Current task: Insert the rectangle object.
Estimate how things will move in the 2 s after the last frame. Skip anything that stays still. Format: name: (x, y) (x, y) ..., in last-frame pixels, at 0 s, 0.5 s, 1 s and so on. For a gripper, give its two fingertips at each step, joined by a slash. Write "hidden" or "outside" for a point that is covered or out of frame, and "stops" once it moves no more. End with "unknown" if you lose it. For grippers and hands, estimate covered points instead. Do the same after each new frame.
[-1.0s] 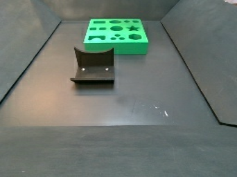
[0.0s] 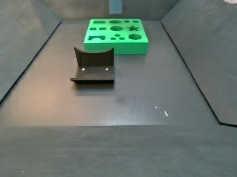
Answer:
blue rectangular block: (116, 1) (107, 4) (99, 8) (98, 11) (101, 14)
robot gripper: outside outside (88, 7)/(103, 7) (90, 8)/(105, 8) (94, 10)/(108, 10)

